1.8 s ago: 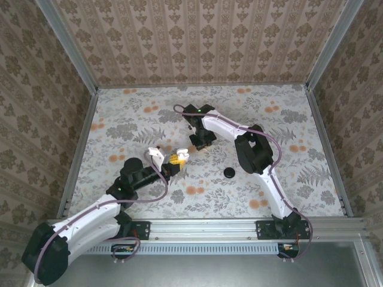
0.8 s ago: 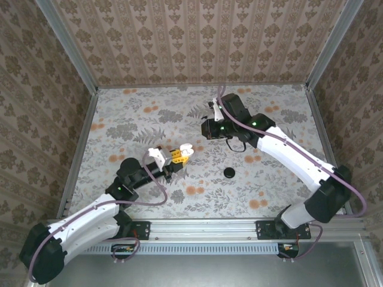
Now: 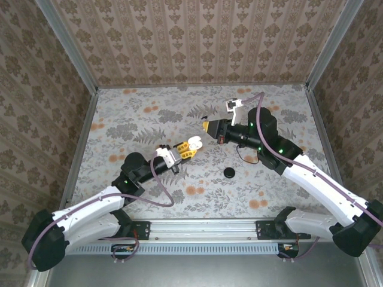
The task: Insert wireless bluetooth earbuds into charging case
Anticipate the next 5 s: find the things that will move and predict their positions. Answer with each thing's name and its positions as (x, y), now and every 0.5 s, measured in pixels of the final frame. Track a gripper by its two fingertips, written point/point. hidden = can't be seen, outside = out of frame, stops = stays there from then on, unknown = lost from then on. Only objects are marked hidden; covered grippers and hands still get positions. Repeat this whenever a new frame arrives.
white charging case: (195, 143) (191, 140) (188, 138) (187, 138) (187, 138) (187, 139) (187, 139) (187, 139) (188, 139) (188, 139) (191, 142)
white earbud: (203, 127) (195, 134) (189, 139) (189, 139) (188, 140) (188, 141) (188, 141) (188, 142) (188, 142) (188, 142) (191, 145)
robot's right gripper: (203, 124)/(204, 123) (196, 129)/(197, 129) (190, 135)/(191, 135) (191, 136)/(192, 136) (192, 135)/(192, 135) (190, 137)/(191, 136) (190, 136)/(191, 135) (190, 137)/(190, 137) (188, 138)/(190, 137) (188, 139)/(192, 137) (193, 135)/(200, 133)

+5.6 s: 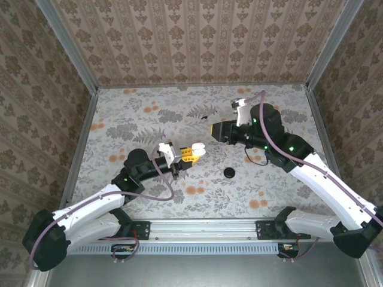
white charging case: (199, 149) (207, 151) (215, 150) (215, 145) (175, 121) (145, 107) (144, 116) (144, 124) (144, 124) (144, 124) hidden
white earbud: (199, 152) (208, 154) hidden hidden hidden hidden hidden hidden hidden hidden hidden
robot's left gripper: (197, 153)/(198, 155) (207, 155)/(207, 156) (213, 151)/(214, 152) (214, 147)/(215, 149) (175, 118)/(176, 119) (146, 112)/(147, 112) (150, 123)/(150, 122) (143, 127)/(148, 124) (130, 119)/(139, 116) (170, 144)/(179, 146) (176, 139)/(185, 142)
robot's right gripper: (209, 126)/(216, 125) (208, 139)/(211, 139) (209, 140)/(211, 140) (211, 137)/(213, 137) (220, 122)/(226, 123) (217, 133)/(224, 135) (219, 141)/(226, 143) (223, 148)/(230, 150) (224, 163)/(235, 165) (222, 172)/(237, 173) (220, 173)/(236, 168)

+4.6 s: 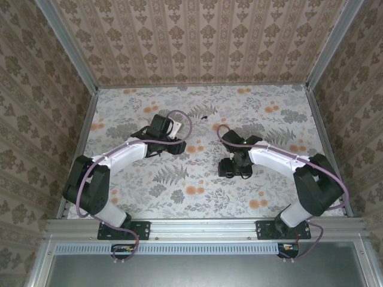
round black charging case: (229, 173) (228, 171) (228, 169) (227, 167) (218, 158) (210, 148) (202, 139) (200, 138) (196, 135) (193, 131) (195, 123)
robot's left gripper: (174, 142)/(183, 145) (176, 139)/(185, 142) (175, 139)/(184, 141) (176, 135)/(183, 136) (187, 130)/(192, 130) (199, 141)/(205, 140) (202, 141)/(206, 139) (204, 140)/(206, 139) (200, 137)/(201, 137) (187, 125)/(188, 125) (189, 115)/(189, 115)
robot's right gripper: (222, 174)/(238, 173) (222, 175)/(236, 170) (224, 173)/(233, 170) (219, 167)/(228, 164) (209, 150)/(216, 145) (203, 142)/(210, 135) (201, 144)/(207, 136) (199, 145)/(205, 137) (196, 142)/(205, 131) (207, 118)/(215, 115) (201, 116)/(205, 116)

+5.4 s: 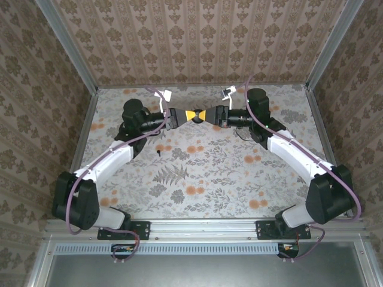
round black charging case: (197, 116) (199, 113) (200, 110) (200, 108) (200, 108) (199, 108) (199, 107) (197, 108) (195, 111) (189, 114) (179, 119)
robot's left gripper: (194, 113)/(194, 113) (196, 114)/(197, 114) (188, 110)/(191, 114) (197, 109)/(199, 119) (194, 105)/(194, 111) (196, 106)/(196, 111) (197, 108)/(197, 111) (195, 110)/(196, 112) (193, 115)/(194, 117) (191, 119)/(192, 121) (175, 122)/(177, 124)
robot's right gripper: (199, 116)/(202, 116) (201, 115)/(201, 115) (209, 108)/(210, 108) (199, 111)/(200, 109) (202, 108)/(203, 107) (202, 108)/(203, 107) (201, 108)/(202, 107) (199, 108)/(200, 106) (195, 109)/(198, 106) (197, 107)/(201, 105) (198, 110)/(203, 109)

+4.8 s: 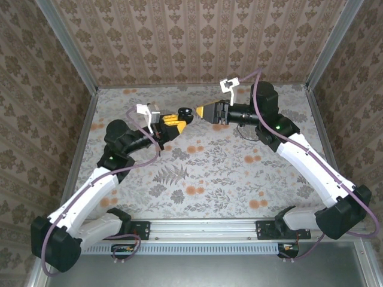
round black charging case: (186, 115) (169, 128) (159, 138) (156, 142) (155, 142) (155, 142) (156, 142) (165, 140) (185, 137) (192, 136) (192, 137)
black earbud: (159, 153) (159, 153) (159, 153) (159, 153) hidden hidden hidden (208, 152) (216, 153) stops
robot's left gripper: (182, 119)/(183, 121) (163, 130)/(165, 131) (155, 143)/(157, 145) (154, 147)/(156, 149) (153, 147)/(155, 149) (153, 147)/(155, 149) (153, 147)/(155, 149) (160, 143)/(162, 144) (186, 142)/(188, 144) (190, 140)/(191, 142) (189, 140)/(191, 142)
robot's right gripper: (197, 109)/(202, 107) (189, 116)/(196, 118) (160, 138)/(167, 139) (155, 148)/(161, 146) (155, 151)/(163, 149) (156, 152)/(161, 150) (161, 151)/(163, 151) (194, 150)/(196, 149) (213, 151)/(220, 151) (209, 142)/(217, 140) (209, 149)/(216, 146)

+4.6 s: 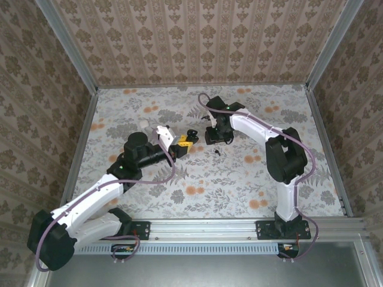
round black charging case: (192, 136) (192, 137) (192, 137) (192, 137) (195, 138) (197, 137) (197, 132) (198, 129) stops
robot's left gripper: (189, 140)/(191, 142) (189, 140)/(191, 142) (190, 140)/(191, 142) (189, 140)/(191, 142) (191, 141)/(193, 143) (194, 138)/(195, 141) (195, 134)/(197, 136) stops
robot's right gripper: (208, 142)/(216, 140) (210, 149)/(217, 146) (212, 151)/(218, 149) (213, 152)/(218, 150) (215, 150)/(217, 149) (216, 134)/(219, 133) (217, 119)/(220, 119) (214, 118)/(216, 116) (200, 121)/(202, 119) (196, 125)/(198, 123) (195, 127)/(197, 125)

